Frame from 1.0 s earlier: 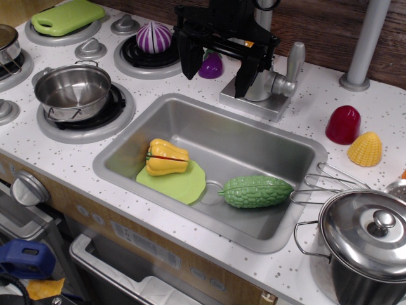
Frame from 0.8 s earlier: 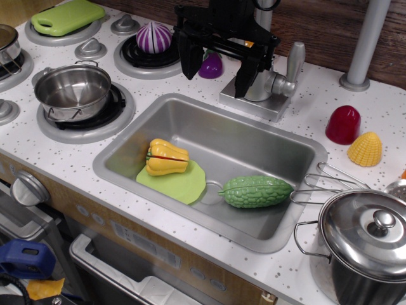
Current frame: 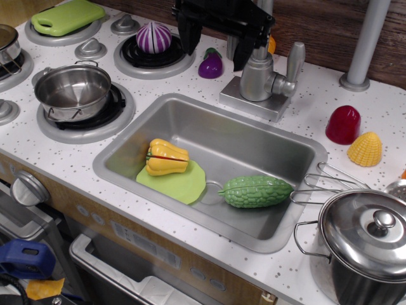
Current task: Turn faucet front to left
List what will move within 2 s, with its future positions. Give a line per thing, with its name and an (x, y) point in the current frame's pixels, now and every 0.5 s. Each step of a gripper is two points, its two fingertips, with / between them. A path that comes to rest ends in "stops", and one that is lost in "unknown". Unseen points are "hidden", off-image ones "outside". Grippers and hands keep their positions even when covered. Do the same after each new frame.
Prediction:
black robot gripper: (189, 55)/(237, 71) (198, 39)/(239, 53) (187, 35)/(207, 42) (184, 26)/(203, 34) (185, 19)/(203, 27)

